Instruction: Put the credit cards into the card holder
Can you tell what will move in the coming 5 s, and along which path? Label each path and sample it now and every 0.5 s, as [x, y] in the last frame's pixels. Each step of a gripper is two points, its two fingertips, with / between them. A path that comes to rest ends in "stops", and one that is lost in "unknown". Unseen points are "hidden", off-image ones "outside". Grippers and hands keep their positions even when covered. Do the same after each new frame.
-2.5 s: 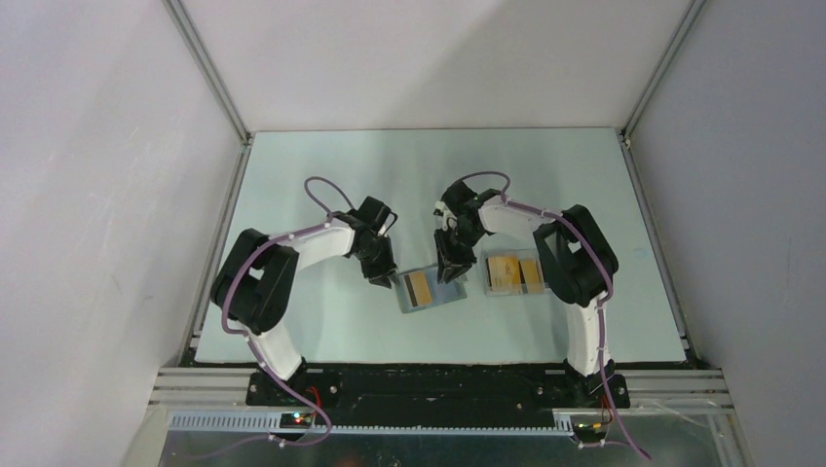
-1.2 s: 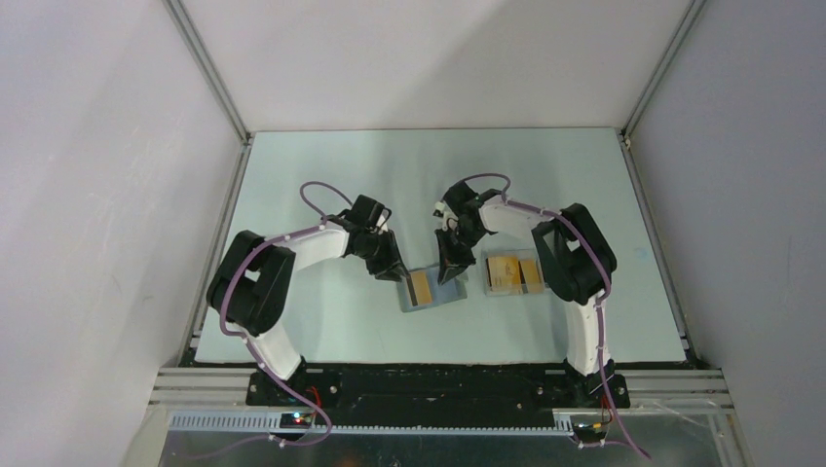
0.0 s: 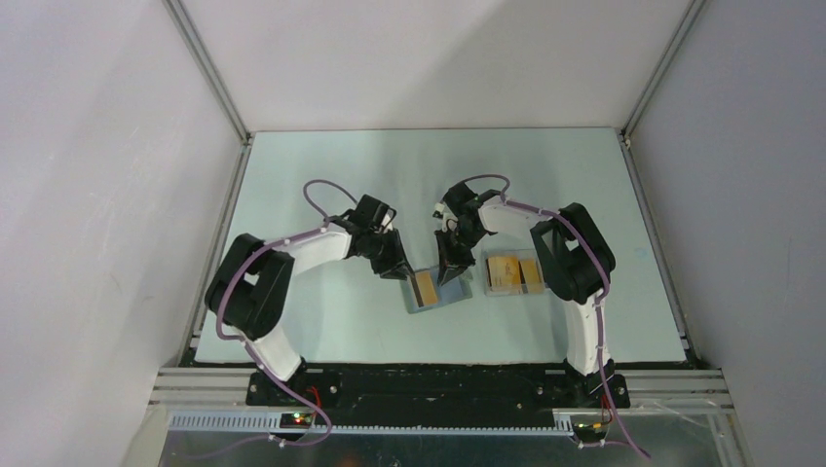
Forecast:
blue open card holder: [436, 288] [436, 288] [436, 288] [437, 288] [438, 290] [438, 290] [438, 290] [438, 290] [438, 290] [427, 287] [413, 282]
gold credit card with black stripe: [423, 288] [425, 288] [427, 288] [429, 288] [434, 289] [434, 289] [434, 289] [435, 288] [435, 288] [424, 283] [409, 277]

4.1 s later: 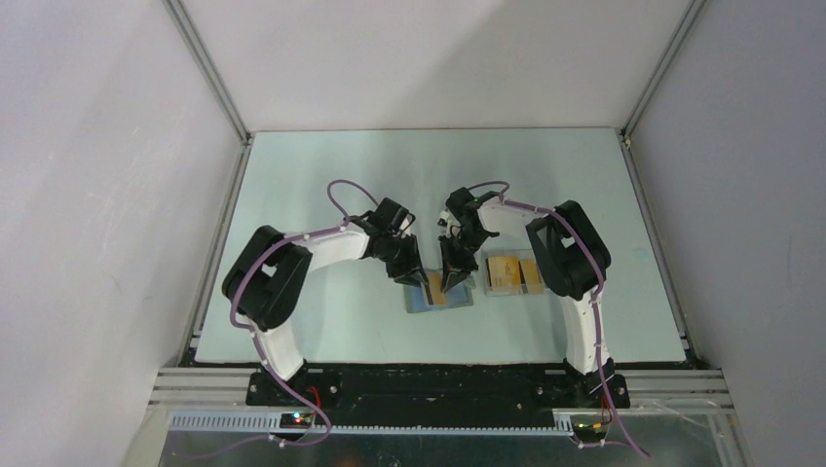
blue open card holder: [438, 290] [424, 285] [410, 281] stops
gold credit card with black stripe: [435, 288] [421, 282] [406, 276] [406, 279] [412, 281] [423, 283] stops
robot's left gripper: [422, 284]/[427, 282] [422, 275]/[422, 275] [403, 268]/[403, 268] [403, 270]/[403, 270] [413, 270]/[413, 270] [416, 271]/[435, 272] [419, 271]/[445, 268] [453, 245]/[476, 238] [473, 257]/[492, 251] [474, 257]/[492, 252] [481, 254]/[495, 251]
robot's right gripper: [444, 290]/[444, 290] [445, 283]/[447, 284] [448, 282]/[450, 282] [445, 281]/[448, 282] [444, 269]/[447, 270] [449, 255]/[451, 256] [476, 239]/[482, 242] [515, 257]/[530, 264] [514, 269]/[525, 274] [516, 273]/[516, 273] [514, 274]/[514, 274]

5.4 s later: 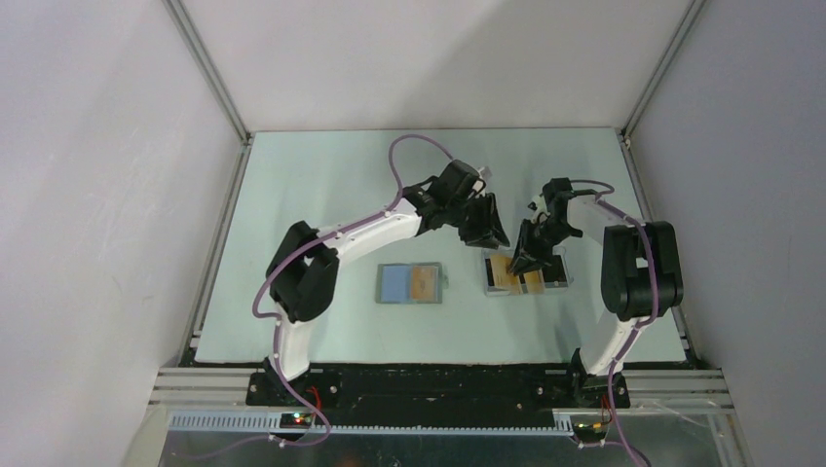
robot's left gripper: [499, 246]/[508, 244] [499, 249]/[508, 247] [483, 263]/[489, 261] [478, 265]/[484, 264] stops

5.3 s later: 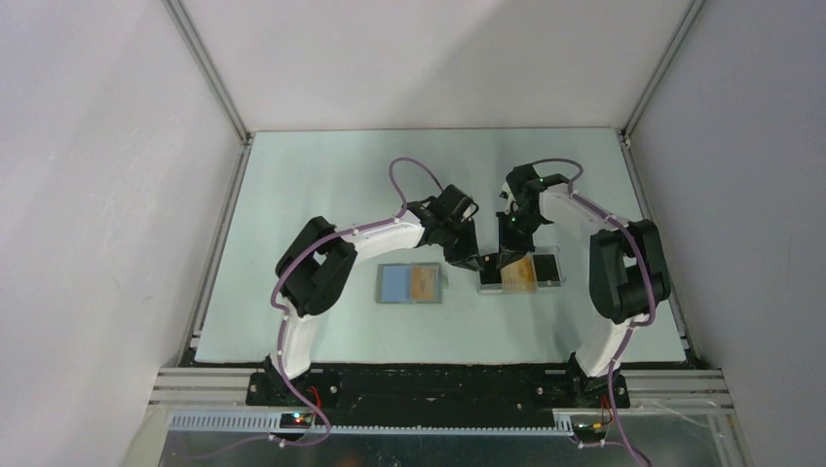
robot's right gripper: [497, 266]/[498, 266] [486, 259]/[487, 259] [502, 257]/[503, 257] [506, 263]/[514, 265] [505, 273]/[512, 275] [507, 275]/[507, 275] [504, 269]/[510, 270] [500, 263]/[511, 266] [503, 267]/[504, 267] [506, 266]/[506, 266] [516, 267]/[518, 267]

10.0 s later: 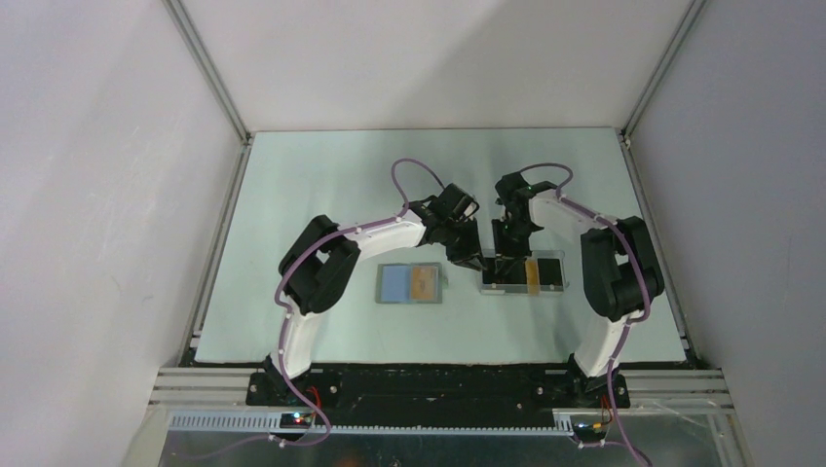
robot's right gripper: [497, 271]/[504, 271] [498, 271]/[504, 271] [497, 268]/[504, 268] [496, 266]/[501, 266] [486, 260]/[489, 260] [484, 259]/[486, 259] [487, 257]/[492, 258] [488, 256]/[493, 257] [484, 258]/[495, 261] [487, 267]/[495, 268] [492, 266]/[492, 266]

